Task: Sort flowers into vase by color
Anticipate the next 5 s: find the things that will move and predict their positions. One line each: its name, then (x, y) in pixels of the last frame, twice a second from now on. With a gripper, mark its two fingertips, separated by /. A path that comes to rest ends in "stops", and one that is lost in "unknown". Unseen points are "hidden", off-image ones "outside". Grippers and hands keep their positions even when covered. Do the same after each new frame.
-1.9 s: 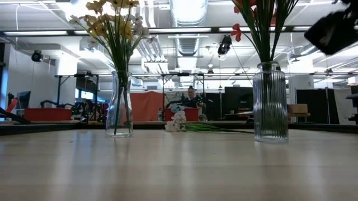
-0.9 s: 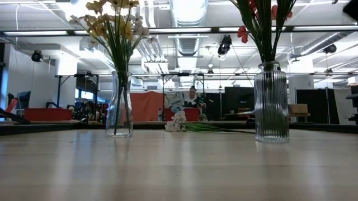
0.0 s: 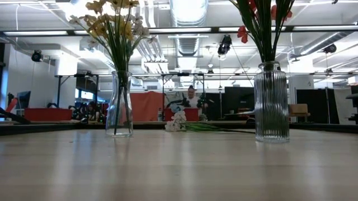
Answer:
yellow flower bunch: hidden hidden hidden hidden (156, 5) (161, 6) (165, 12) (163, 16) (164, 16) (168, 15) (167, 15)

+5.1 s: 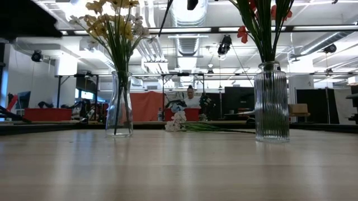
yellow flower bunch: (166, 15) (157, 15) (152, 17) (151, 20) (147, 22) (143, 23) (139, 25) (138, 29) (138, 31) stops
robot's left gripper: (62, 31)/(57, 20) (108, 86)/(110, 86) (106, 83)/(110, 81) (108, 89)/(118, 89) (118, 92)/(130, 93) (121, 95)/(131, 95) stops
robot's right gripper: outside outside outside (148, 1)/(148, 1) outside (139, 2)/(139, 2) (137, 4)/(137, 4) (132, 15)/(132, 15) (130, 21)/(130, 22) (136, 24)/(137, 32) (137, 25)/(137, 25)

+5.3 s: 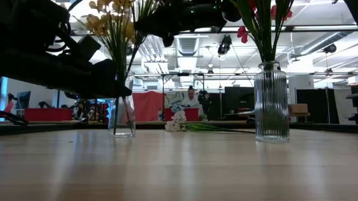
yellow flower bunch: (141, 31) (140, 32) (138, 35) (137, 37) (140, 38) (149, 34) (144, 39) (148, 39) (152, 39) (156, 41) (157, 42)
robot's right gripper: (135, 29)/(135, 29) (137, 32)/(137, 32) (131, 42)/(131, 42) (130, 41)/(131, 46) (143, 20)/(144, 32) (165, 5)/(169, 17) (149, 25)/(152, 38) (162, 29)/(165, 45) (173, 40)/(171, 51) (180, 60)/(181, 52) (181, 49)/(185, 39)

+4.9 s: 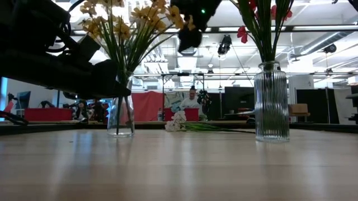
robot's left gripper: (122, 95)/(130, 94) (122, 95)/(130, 94) (122, 95)/(130, 94) (123, 95)/(131, 95) (124, 96)/(132, 95) (123, 97)/(132, 96) (121, 93)/(133, 93) (112, 78)/(121, 75) (90, 53)/(88, 38) (83, 12)/outside outside
robot's right gripper: (182, 52)/(185, 41) (183, 38)/(189, 34) (190, 29)/(198, 27) (216, 65)/(225, 67) (219, 76)/(228, 80) (221, 86)/(230, 92) (221, 97)/(230, 103) (213, 100)/(221, 104) (206, 116)/(215, 119) (205, 132)/(214, 133) (212, 134)/(212, 134)

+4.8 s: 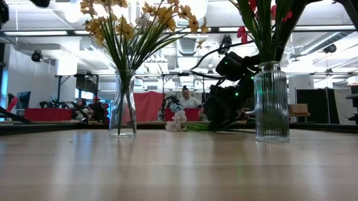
white flower bunch: (195, 125) (207, 95) (219, 50) hidden hidden hidden hidden hidden hidden hidden hidden
robot's right gripper: (209, 135)/(214, 135) (217, 111)/(217, 111) (216, 31)/(216, 31) outside outside outside outside outside outside outside outside

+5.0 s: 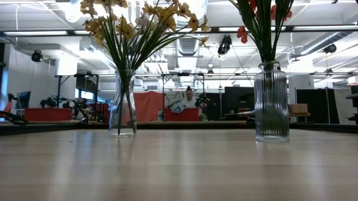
white flower bunch: hidden (143, 2) (149, 3) (150, 4) (141, 3) (138, 8) (140, 13) hidden hidden (132, 20) (131, 24)
robot's left gripper: outside outside outside (49, 20)/(38, 9) outside (86, 49)/(85, 49) (108, 72)/(107, 69) (113, 80)/(115, 78) (114, 86)/(116, 85) (119, 87)/(121, 86) (121, 95)/(125, 95)
robot's right gripper: outside outside outside outside outside outside outside outside outside outside (127, 6)/(127, 6)

